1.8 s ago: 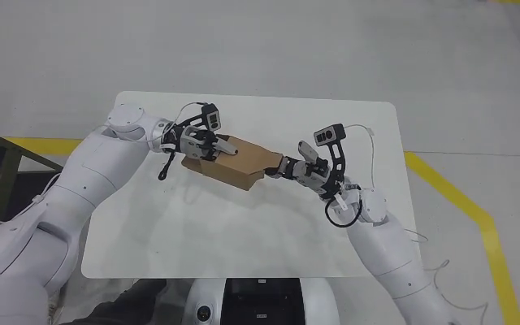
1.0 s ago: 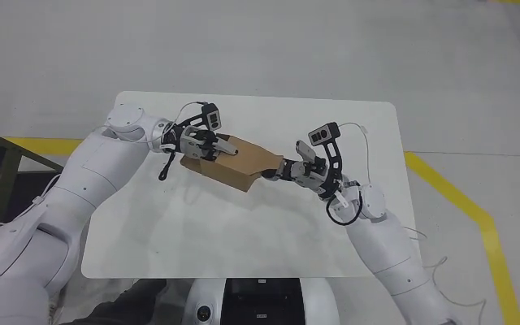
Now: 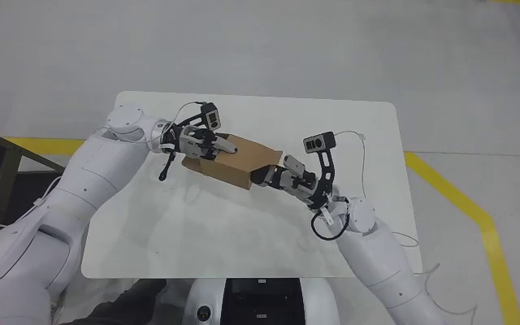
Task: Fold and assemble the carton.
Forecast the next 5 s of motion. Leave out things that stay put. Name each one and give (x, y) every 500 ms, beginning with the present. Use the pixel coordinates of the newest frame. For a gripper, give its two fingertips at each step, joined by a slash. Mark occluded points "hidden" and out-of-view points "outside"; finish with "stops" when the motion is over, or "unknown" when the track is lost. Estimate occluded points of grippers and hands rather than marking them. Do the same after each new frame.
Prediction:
brown cardboard carton: (232, 161) (230, 161) (229, 161) (227, 162) (227, 161) (227, 161) (226, 162) (226, 163) (225, 161) (220, 157) (226, 171)
robot's left gripper: (238, 151)/(238, 151) (237, 152)/(237, 151) (236, 153)/(236, 153) (237, 154)/(237, 153) (238, 151)/(238, 151) (238, 151)/(238, 151) (239, 152)/(239, 151) (239, 154)/(239, 153) (238, 153)/(238, 152) (234, 154)/(234, 153) (239, 174)/(239, 174)
robot's right gripper: (289, 160)/(252, 167) (293, 158)/(257, 166) (338, 150)/(288, 152) (303, 151)/(265, 158) (297, 154)/(264, 161) (293, 157)/(259, 162) (283, 163)/(249, 170) (281, 162)/(248, 169) (287, 160)/(252, 166) (294, 158)/(274, 162) (295, 161)/(292, 159)

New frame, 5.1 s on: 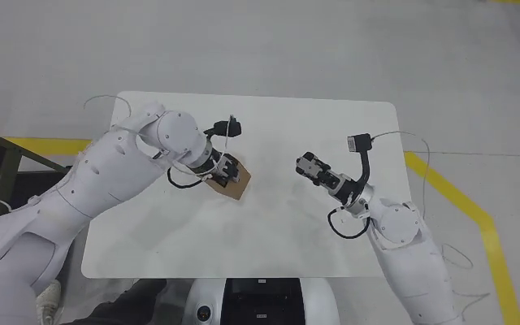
robot's left gripper: (238, 179)/(239, 179) (228, 173)/(250, 184) (232, 161)/(271, 176) (216, 132)/(239, 136) (181, 120)/(202, 114) (163, 113)/(187, 109) stops
robot's right gripper: (299, 162)/(297, 159) (303, 162)/(304, 158) (306, 159)/(305, 156) (305, 158)/(303, 153) (257, 174)/(268, 153) (249, 173)/(258, 151) (240, 176)/(250, 140) (225, 171)/(233, 133) (218, 180)/(224, 144) (226, 190)/(230, 154) (237, 206)/(237, 167)

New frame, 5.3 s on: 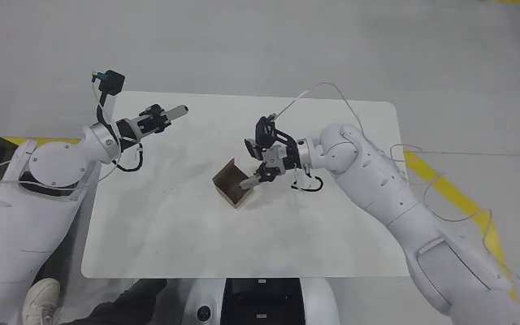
brown cardboard carton: (233, 184) (233, 184) (228, 177) (223, 170) (219, 162) (231, 158) (242, 145) (253, 132) (263, 124) stops
robot's left gripper: (163, 113)/(187, 109) (163, 113)/(187, 109) (163, 113)/(187, 109) (163, 113)/(187, 109) (163, 113)/(187, 109) (163, 113)/(187, 109) (163, 113)/(187, 109) (169, 101)/(189, 113) (184, 101)/(211, 146) (191, 105)/(217, 155) (194, 112)/(218, 164)
robot's right gripper: (242, 189)/(244, 150) (229, 187)/(233, 149) (225, 181)/(229, 156) (226, 166)/(227, 165) (239, 144)/(239, 144) (262, 146)/(262, 146) (263, 146)/(263, 146) (283, 129)/(283, 129) (289, 126)/(289, 127) (288, 127)/(288, 127) (288, 131)/(288, 131)

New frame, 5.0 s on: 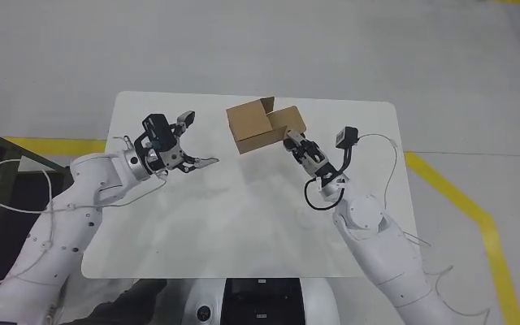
brown cardboard carton: (263, 126) (260, 140) (261, 144) (258, 145) (255, 146) (253, 146) (253, 152) (256, 160) (257, 166) (261, 171) (264, 174)
robot's left gripper: (194, 112)/(218, 164) (214, 129)/(230, 181) (226, 134)/(241, 186) (228, 135)/(241, 184) (234, 141)/(243, 178) (232, 142)/(242, 177) (228, 144)/(236, 179) (237, 154)/(241, 191) (236, 157)/(239, 195) (241, 163)/(242, 201) (245, 168)/(244, 205)
robot's right gripper: (288, 131)/(288, 131) (284, 147)/(284, 147) (286, 150)/(286, 150) (281, 151)/(281, 151) (280, 151)/(280, 151) (285, 146)/(281, 155) (327, 139)/(304, 149) (286, 148)/(285, 150) (278, 154)/(278, 154) (262, 165)/(262, 165) (253, 173)/(253, 173)

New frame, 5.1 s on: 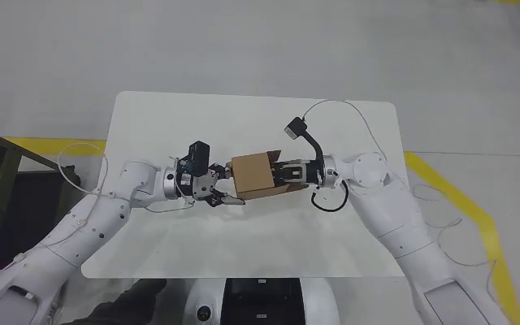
brown cardboard carton: (264, 175) (265, 176) (265, 177) (264, 176) (262, 176) (262, 178) (261, 181) (260, 183) (258, 180) (252, 174) (247, 167)
robot's left gripper: (245, 167)/(244, 204) (245, 168)/(245, 205) (246, 168)/(245, 205) (244, 167)/(243, 203) (244, 168)/(243, 203) (235, 156)/(235, 208) (237, 160)/(235, 213) (238, 161)/(235, 213) (243, 169)/(241, 205) (239, 166)/(237, 201) (228, 156)/(228, 190)
robot's right gripper: (251, 175)/(251, 175) (243, 180)/(243, 180) (237, 185)/(237, 185) (241, 179)/(241, 179) (242, 185)/(242, 185) (243, 182)/(243, 182) (243, 184)/(243, 184) (242, 186)/(242, 186) (241, 186)/(241, 186) (254, 174)/(249, 176) (277, 162)/(265, 163)

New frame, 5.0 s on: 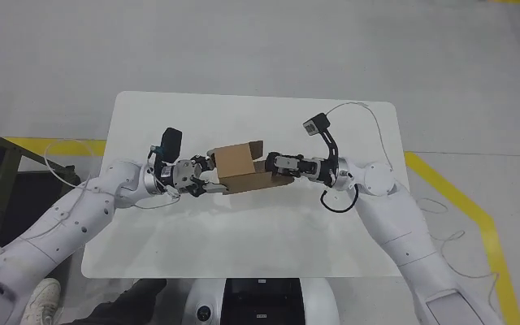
brown cardboard carton: (247, 167) (236, 151) (242, 167) (245, 177) (247, 179) (248, 184) (246, 183) (245, 180) (243, 175) (240, 169) (236, 162)
robot's left gripper: (228, 156)/(228, 190) (215, 141)/(218, 175) (224, 154)/(225, 191) (229, 163)/(228, 201) (228, 161)/(226, 199) (231, 169)/(227, 208) (228, 163)/(225, 201) (228, 162)/(226, 200) (225, 158)/(223, 196) (213, 145)/(214, 183) (212, 143)/(213, 182)
robot's right gripper: (277, 162)/(265, 163) (290, 165)/(267, 169) (282, 166)/(257, 171) (279, 178)/(250, 184) (291, 164)/(259, 168) (291, 142)/(265, 149) (277, 159)/(255, 167) (262, 164)/(242, 174) (290, 144)/(265, 153) (302, 136)/(290, 156) (283, 154)/(276, 171)

